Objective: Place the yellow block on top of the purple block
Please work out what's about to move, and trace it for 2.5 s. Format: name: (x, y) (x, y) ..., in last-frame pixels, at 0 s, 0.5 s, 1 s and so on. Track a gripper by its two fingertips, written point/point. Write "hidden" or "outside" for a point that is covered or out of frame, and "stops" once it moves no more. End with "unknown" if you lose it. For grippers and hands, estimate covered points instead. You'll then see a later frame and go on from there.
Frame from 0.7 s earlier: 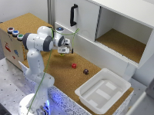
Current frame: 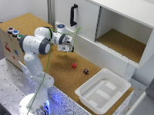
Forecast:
yellow block: (65, 50) (72, 54) (78, 59) (83, 63) (86, 68) (87, 70)
gripper: (67, 49)/(64, 49) (73, 50)/(70, 49) (80, 56)/(78, 55) (85, 63)/(83, 61) (89, 67)/(86, 66) (89, 68)/(86, 66)

